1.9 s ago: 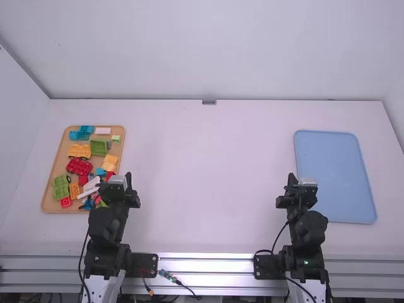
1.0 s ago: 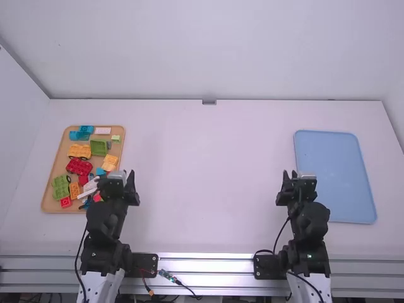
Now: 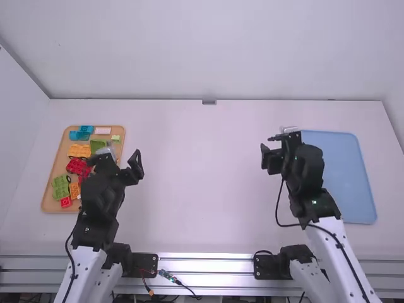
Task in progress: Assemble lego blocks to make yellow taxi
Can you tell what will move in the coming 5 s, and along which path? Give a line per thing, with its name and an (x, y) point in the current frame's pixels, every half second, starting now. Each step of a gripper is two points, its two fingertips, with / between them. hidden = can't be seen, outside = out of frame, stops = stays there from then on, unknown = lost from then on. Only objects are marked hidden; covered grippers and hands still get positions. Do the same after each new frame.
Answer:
robot's left gripper: (116, 155)/(138, 151) (108, 142)/(131, 127) (90, 136)/(109, 116) (71, 145)/(84, 123) (71, 154)/(82, 132) (77, 159)/(88, 139) (75, 158)/(86, 138) (78, 157)/(88, 137) (77, 160)/(87, 140) (78, 163)/(88, 144) (76, 153)/(85, 137)
robot's right gripper: (262, 145)/(286, 140) (251, 138)/(278, 131) (249, 136)/(277, 129) (249, 136)/(277, 129) (243, 138)/(270, 129) stops

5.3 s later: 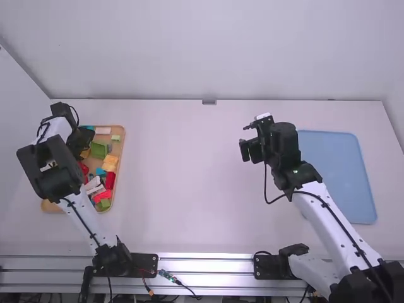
yellow wheeled car base: (79, 151) (80, 151) (80, 152) (80, 153) (77, 146) (83, 138) (140, 148) (188, 168) (200, 187) (201, 191) (201, 191)
robot's left gripper: (79, 159)/(89, 141) (79, 161)/(88, 144) (76, 161)/(85, 144) (77, 159)/(84, 147) (75, 156)/(81, 144) (76, 143)/(83, 131) (131, 146)/(146, 144) (184, 166)/(190, 179) (197, 183)/(197, 197) (199, 178)/(198, 202) (186, 150)/(188, 176)
robot's right gripper: (242, 140)/(269, 130) (242, 140)/(269, 130) (242, 140)/(269, 130) (242, 140)/(269, 131) (242, 140)/(269, 131) (242, 139)/(269, 129) (241, 138)/(269, 129) (256, 140)/(286, 137) (261, 140)/(290, 138) (256, 139)/(283, 136) (254, 139)/(282, 136)

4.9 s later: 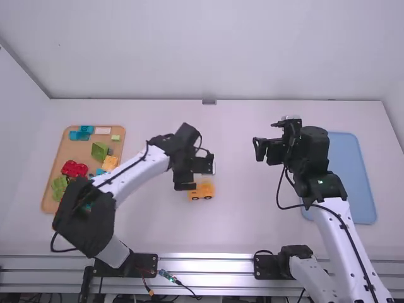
robot's left gripper: (193, 162)/(192, 187) (118, 118)/(142, 132) (97, 141)/(122, 137) (98, 159)/(117, 144) (96, 167)/(112, 149) (102, 165)/(112, 153) (101, 168)/(110, 155) (101, 171)/(109, 158) (98, 169)/(107, 155) (101, 169)/(110, 155) (103, 175)/(110, 164)
robot's right gripper: (254, 139)/(282, 136) (249, 138)/(276, 133) (241, 140)/(268, 132) stops

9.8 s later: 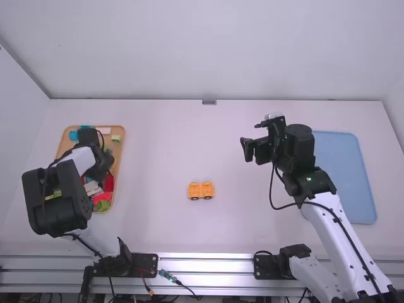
pale yellow brick: (108, 169) (108, 169) hidden hidden hidden hidden hidden hidden (173, 191) stops
robot's left gripper: (100, 176)/(106, 166) (100, 176)/(107, 165) (103, 176)/(107, 169) (102, 174)/(105, 169) (97, 163)/(100, 158) (115, 158)/(120, 154) (160, 165)/(165, 169) (171, 184)/(172, 190) (173, 188)/(173, 193) (173, 186)/(173, 191) (172, 183)/(171, 198)
robot's right gripper: (242, 139)/(269, 131) (242, 139)/(269, 131) (242, 139)/(269, 131) (242, 139)/(269, 131) (242, 139)/(269, 131) (241, 139)/(268, 131) (238, 144)/(264, 135) (238, 146)/(264, 137) (236, 150)/(261, 138) (225, 170)/(238, 151) (222, 191)/(224, 167)

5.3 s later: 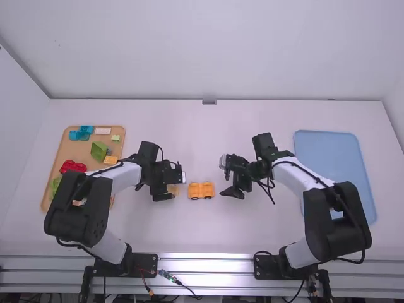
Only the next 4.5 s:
robot's left gripper: (172, 173)/(174, 196) (177, 177)/(177, 201) (174, 177)/(174, 202) (175, 178)/(177, 203) (175, 177)/(176, 201) (175, 181)/(176, 198) stops
robot's right gripper: (221, 193)/(222, 169) (218, 192)/(217, 166) (204, 199)/(204, 174) (203, 202)/(204, 180) stops

